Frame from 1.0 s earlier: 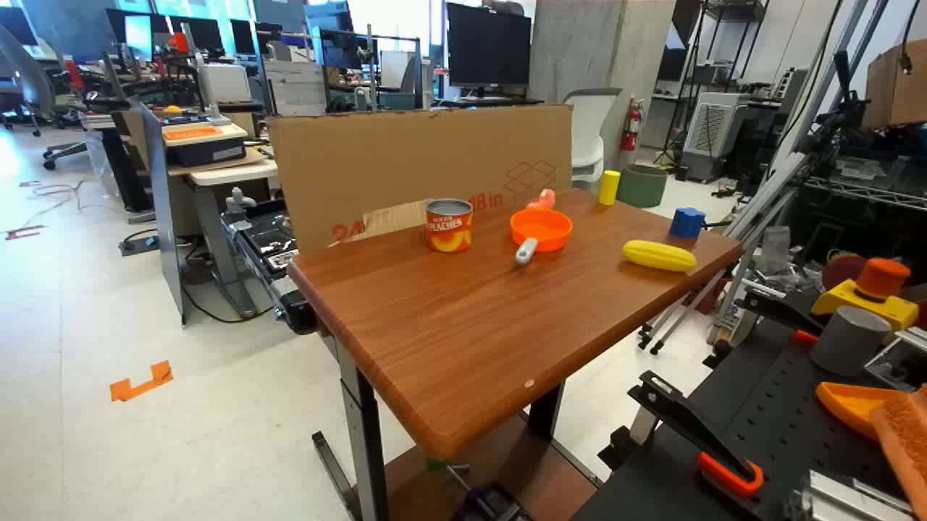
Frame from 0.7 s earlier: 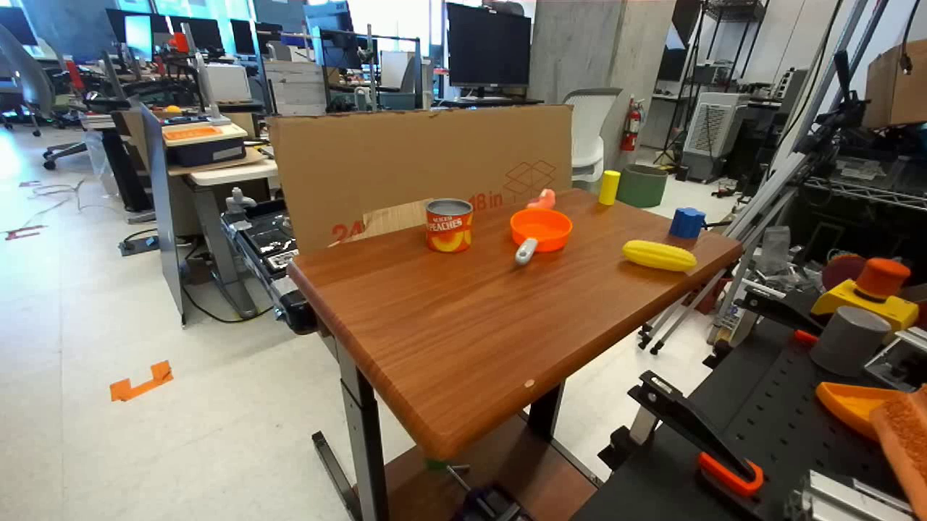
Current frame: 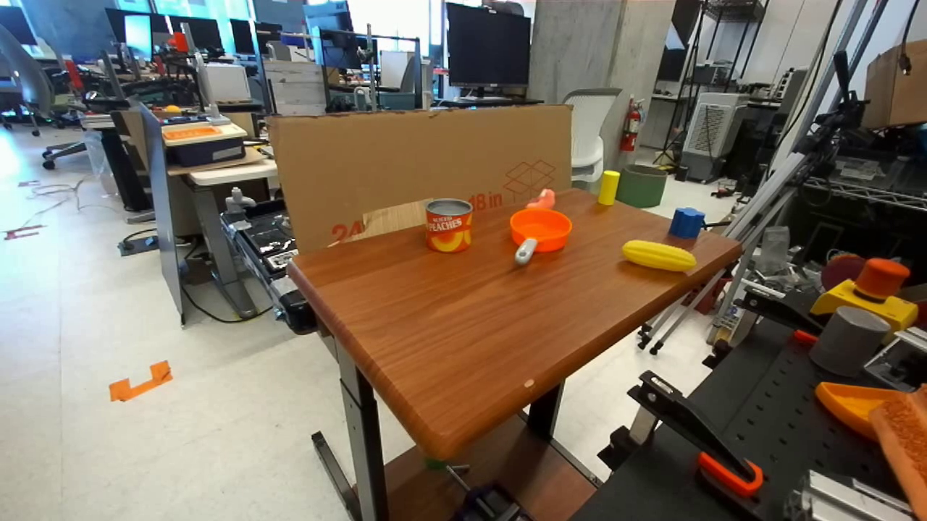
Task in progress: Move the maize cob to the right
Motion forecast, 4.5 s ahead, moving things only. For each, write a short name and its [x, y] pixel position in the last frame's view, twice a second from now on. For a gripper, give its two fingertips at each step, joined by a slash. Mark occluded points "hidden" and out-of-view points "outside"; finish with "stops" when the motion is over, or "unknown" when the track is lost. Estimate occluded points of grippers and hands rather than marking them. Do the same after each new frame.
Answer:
yellow maize cob: [659, 256] [659, 256] [659, 256] [659, 256] [659, 256] [660, 256] [662, 257] [622, 260] [552, 284] [514, 295]
gripper: outside [783, 89]/[747, 113] [673, 174]/[647, 199] [639, 230]/[621, 257] [636, 241]/[620, 269] [640, 253]/[631, 268] [647, 260]/[639, 269] [597, 259]/[586, 266] [527, 282]/[512, 291] [491, 295]/[475, 304]

